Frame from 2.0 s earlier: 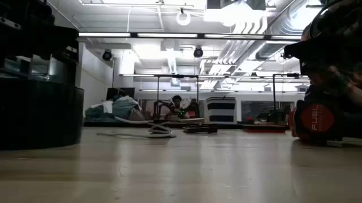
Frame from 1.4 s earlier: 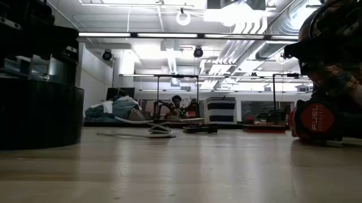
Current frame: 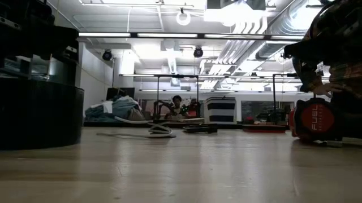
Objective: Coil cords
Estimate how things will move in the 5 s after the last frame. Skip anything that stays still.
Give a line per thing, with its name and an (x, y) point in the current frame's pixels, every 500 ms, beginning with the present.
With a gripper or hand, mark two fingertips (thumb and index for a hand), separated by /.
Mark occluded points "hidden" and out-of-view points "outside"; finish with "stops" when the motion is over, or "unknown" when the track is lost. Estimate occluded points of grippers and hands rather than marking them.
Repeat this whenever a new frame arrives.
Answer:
white cord: (146, 129) (146, 129) (146, 129) (146, 129) (146, 129) (146, 129) (146, 129) (146, 129) (146, 129) (147, 129) (154, 130)
hand on the left: (331, 96)/(343, 91) (340, 99)/(351, 94) (346, 102)/(359, 98) (348, 108)/(359, 102) (351, 109)/(361, 103) (353, 108)/(361, 103) (353, 109)/(361, 104) (352, 110)/(361, 104) (352, 109)/(361, 104) (355, 110)/(361, 105) (355, 110)/(361, 105)
robot's left gripper: (79, 30)/(79, 30) (79, 30)/(79, 30) (79, 30)/(79, 30) (79, 30)/(79, 30) outside (106, 28)/(106, 28) (126, 25)/(126, 15) (137, 47)/(141, 27) (128, 106)/(142, 91) (144, 125)/(158, 110) (153, 118)/(163, 107)
robot's right gripper: (283, 53)/(283, 53) (283, 52)/(283, 52) outside (245, 7)/(245, 7) (219, 10)/(219, 10) (223, 10)/(223, 10) (242, 34)/(242, 34) (255, 39)/(255, 40) stops

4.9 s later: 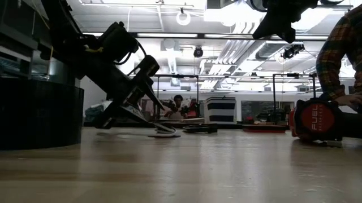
white cord: (152, 130) (164, 129) (159, 131) (181, 131) (189, 131) (187, 123) (183, 110) (180, 97) (162, 80) (155, 68) (159, 65)
black spool: (165, 131) (173, 130) (181, 130) (190, 129) (194, 129) (194, 114) (195, 89) (195, 65) (178, 45) (162, 32) (159, 28)
hand on the left: (356, 110)/(361, 105) (353, 111)/(361, 105) (334, 105)/(340, 104) (303, 108)/(302, 110) (288, 108)/(283, 112) (286, 108)/(281, 112) (287, 108)/(282, 112) (289, 109)/(284, 112) (287, 109)/(282, 112) stops
robot's left gripper: (152, 120)/(164, 106) (158, 115)/(160, 113) (155, 119)/(164, 108) (163, 109)/(171, 98) (176, 113)/(184, 103) (179, 123)/(188, 113) (185, 115)/(186, 114) (192, 78)/(192, 78) (171, 22)/(171, 22) (159, 18)/(159, 18) (154, 11)/(154, 11)
robot's right gripper: (254, 39)/(254, 39) (253, 39)/(253, 39) (253, 39)/(253, 39) (250, 37)/(250, 37) (250, 38)/(250, 38) (249, 37)/(249, 37) (249, 36)/(249, 36) (239, 14)/(239, 14) outside/(222, 11) (198, 4)/(198, 14) (185, 3)/(185, 12)

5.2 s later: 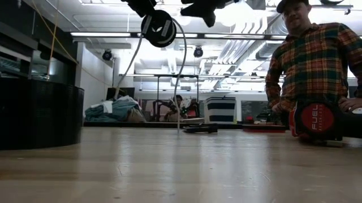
white cord: (159, 65) (160, 65) (160, 64) (159, 55) (160, 49) (158, 62) (150, 69) (160, 73) (172, 71) (177, 67) (175, 69)
black spool: (159, 28) (160, 27) (161, 28) (160, 35) (159, 34) (147, 26) (125, 10) (143, 14) (156, 6) (157, 1) (155, 1)
hand on the left: (284, 109)/(280, 113) (286, 109)/(281, 113) (285, 109)/(281, 113) (284, 108)/(280, 112) (284, 108)/(279, 113) (284, 109)/(280, 114) (284, 109)/(280, 114) (284, 111)/(281, 116) (283, 112)/(280, 118) (281, 113)/(278, 119) (281, 119)/(274, 123)
robot's left gripper: (154, 12)/(154, 12) (155, 11)/(155, 11) (159, 9)/(159, 9) (153, 22)/(153, 22) (156, 24)/(156, 24) (151, 13)/(151, 13) outside (132, 9)/(132, 9) outside outside outside
robot's right gripper: (183, 6)/(182, 16) (175, 21)/(176, 30) (173, 21)/(173, 23) outside/(170, 0) outside outside outside/(188, 4) outside outside (179, 6)/(176, 14) (208, 31)/(204, 38)

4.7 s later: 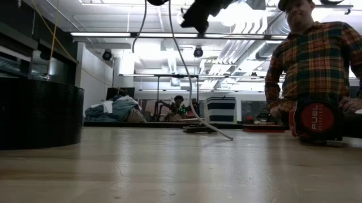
white cord: (179, 67) (171, 70) (170, 70) (170, 66) (171, 62) (174, 55) (184, 63) (186, 60) (184, 71) (185, 101) (213, 114)
black spool: (157, 1) (153, 1) (149, 1) (147, 1) (145, 2) (163, 1) hidden (134, 23) (136, 20) (141, 15) (131, 55)
hand on the left: (281, 113)/(278, 119) (281, 123)/(271, 125) (282, 124)/(270, 125) (282, 124)/(272, 125) (282, 124)/(273, 126) stops
robot's left gripper: outside outside outside outside outside outside outside outside (149, 10)/(149, 10) outside (118, 39)/(118, 39)
robot's right gripper: (186, 19)/(184, 26) (193, 28)/(190, 35) (167, 35)/(166, 39) (154, 27)/(155, 30) (163, 29)/(163, 29) outside (181, 9)/(181, 9) (199, 9)/(199, 9) outside (185, 30)/(185, 30) (236, 81)/(236, 81)

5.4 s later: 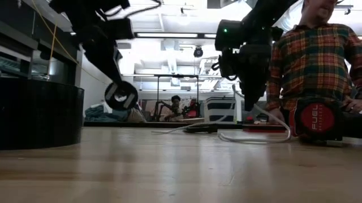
white cord: (240, 120) (240, 116) (236, 112) (236, 111) (236, 110) (237, 121) (229, 126) (221, 125) (218, 125) stops
black spool: (121, 96) (118, 117) (119, 118) (116, 118) (113, 118) (110, 118) (108, 118) (105, 118) (104, 118) (106, 118) (109, 118)
robot's left gripper: (121, 79)/(121, 79) (123, 87)/(123, 84) (146, 77)/(146, 73) (161, 115)/(163, 114) (151, 134)/(153, 135) (157, 111)/(157, 111) (138, 69)/(138, 69) (111, 75)/(111, 75) (109, 86)/(109, 86) (99, 97)/(99, 97) (110, 93)/(110, 93)
robot's right gripper: (248, 109)/(248, 110) (250, 104)/(249, 107) (220, 73)/(221, 78) (225, 71)/(226, 75) (226, 70)/(226, 74) (235, 55)/(235, 60) (225, 48)/(227, 56) (201, 59)/(202, 67) stops

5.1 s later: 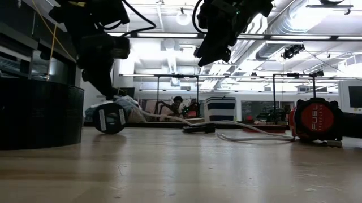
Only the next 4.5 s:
robot's left gripper: (111, 93)/(111, 93) (113, 93)/(115, 92) (113, 92)/(115, 90) (106, 94)/(105, 93) (106, 92)/(105, 91) (107, 99)/(106, 97) (109, 99)/(108, 100) (109, 97)/(107, 99) (104, 96)/(100, 99) (105, 94)/(101, 98)
robot's right gripper: (199, 58)/(201, 66) (196, 55)/(197, 63) (196, 55)/(197, 63) (195, 57)/(197, 64) (191, 53)/(193, 60) stops

